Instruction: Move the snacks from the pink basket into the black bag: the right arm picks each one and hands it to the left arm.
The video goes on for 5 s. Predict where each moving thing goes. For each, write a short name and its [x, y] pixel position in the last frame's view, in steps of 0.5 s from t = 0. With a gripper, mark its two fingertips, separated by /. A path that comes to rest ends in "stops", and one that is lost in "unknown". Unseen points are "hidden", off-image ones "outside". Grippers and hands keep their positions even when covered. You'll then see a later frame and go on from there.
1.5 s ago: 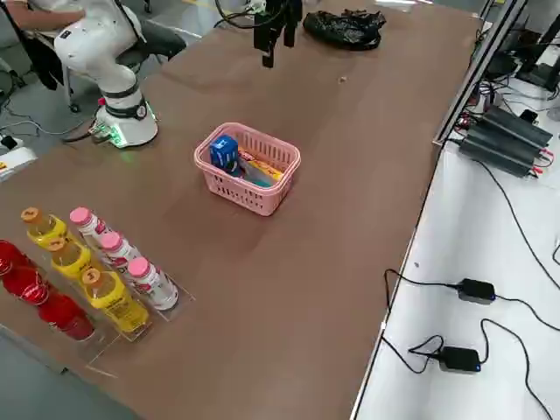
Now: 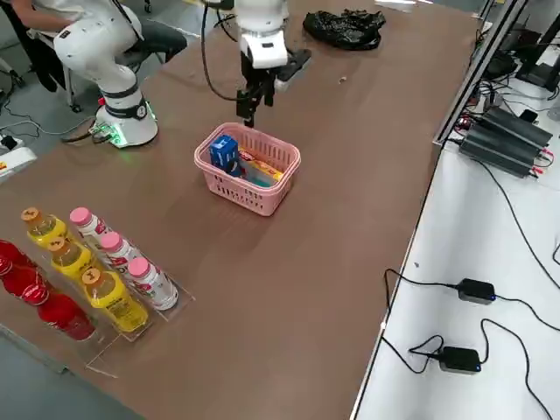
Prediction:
robot's right gripper: [250, 126]/[268, 107] [237, 146]/[255, 127] [227, 155]/[245, 136] [222, 158]/[241, 139] [218, 156]/[237, 138] [217, 157]/[236, 139] [217, 158]/[235, 140] [218, 159]/[235, 141] [218, 159]/[235, 143] stops

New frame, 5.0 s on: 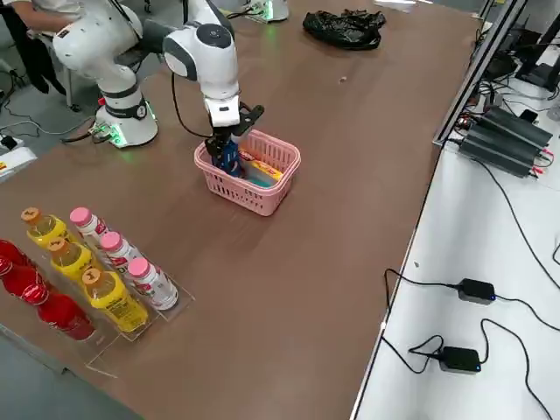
blue snack box: [227, 160] [226, 158] [226, 156] [226, 150] [229, 133] [232, 115] [252, 89] [283, 58] [311, 32] [327, 28] [343, 24]
robot's right gripper: [221, 160]/[235, 146] [224, 159]/[233, 149] [224, 158]/[233, 148] [223, 151]/[232, 141] [224, 134]/[233, 123] [227, 112]/[236, 102] [246, 83]/[255, 69] [279, 58]/[287, 41] [309, 35]/[317, 19] [327, 28]/[333, 13] [334, 34]/[339, 20]

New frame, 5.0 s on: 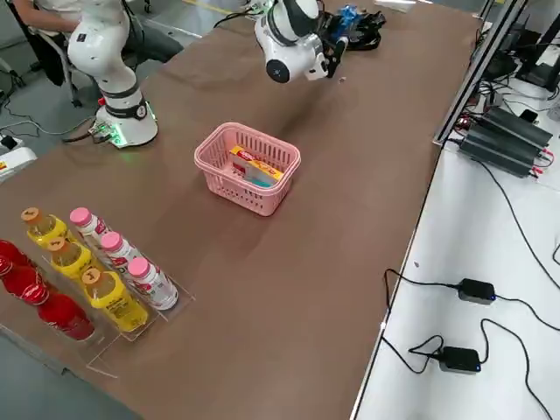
blue snack box: [343, 24] [344, 19] [346, 13] [347, 8] [347, 7] [347, 6] [347, 6] [347, 5] [348, 5] [349, 5] [352, 8]
robot's left gripper: outside outside outside outside outside outside outside outside outside [362, 0]/outside [364, 4]/outside
robot's right gripper: [334, 34]/[339, 20] [341, 12]/outside [344, 9]/outside [343, 8]/outside [345, 7]/outside [345, 7]/outside [345, 8]/outside [345, 13]/outside [348, 25]/outside [348, 57]/[355, 26] [331, 72]/[338, 41]

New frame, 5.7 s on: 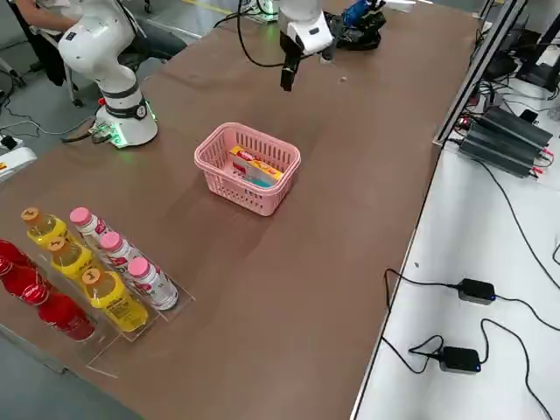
blue snack box: [357, 11] [358, 19] [359, 25] stops
robot's left gripper: [366, 10]/[360, 3] [381, 6]/outside outside outside outside outside outside outside stops
robot's right gripper: [288, 89]/[296, 63] [267, 102]/[277, 80] [257, 125]/[270, 104] [246, 139]/[261, 119] [240, 146]/[258, 127] [235, 154]/[254, 136] [232, 159]/[250, 142] [231, 160]/[248, 144] [232, 163]/[249, 148] [233, 166]/[250, 151] [234, 167]/[250, 153]

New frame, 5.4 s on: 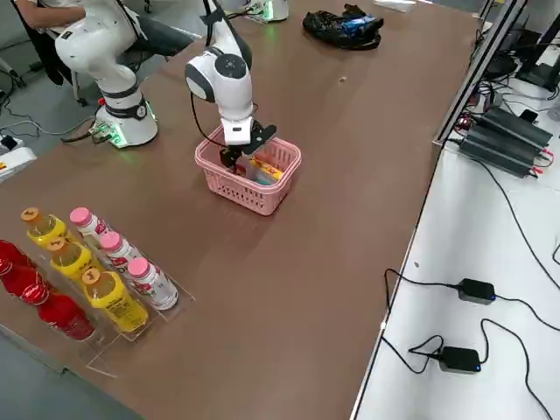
long yellow snack packet: [256, 166] [257, 166] [257, 166] [257, 167] [256, 167] [258, 165] [262, 160] [262, 154] [258, 154] [253, 155] [248, 156]
robot's right gripper: [235, 168]/[251, 154] [236, 168]/[252, 155] [238, 168]/[252, 155] [240, 166]/[251, 157] [243, 165]/[248, 159] [243, 161]/[248, 156] [249, 155]/[253, 150] [249, 148]/[254, 143] [247, 147]/[251, 142] [242, 149]/[246, 144] [235, 148]/[238, 142]

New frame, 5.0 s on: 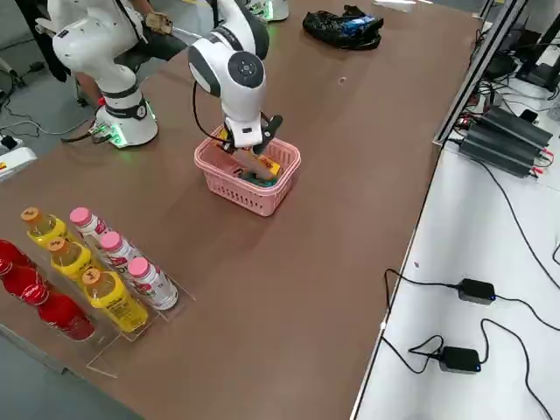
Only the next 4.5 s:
long yellow snack packet: [248, 156] [247, 149] [249, 146] [253, 143] [255, 139] [257, 130] [259, 119] [278, 97] [301, 72] [318, 54]
robot's right gripper: [235, 148]/[238, 142] [233, 141]/[236, 135] [235, 136]/[238, 131] [238, 135]/[242, 129] [241, 134]/[245, 129] [242, 122]/[244, 116] [246, 116]/[247, 109] [265, 98]/[264, 90] [290, 76]/[288, 69] [314, 55]/[311, 49]

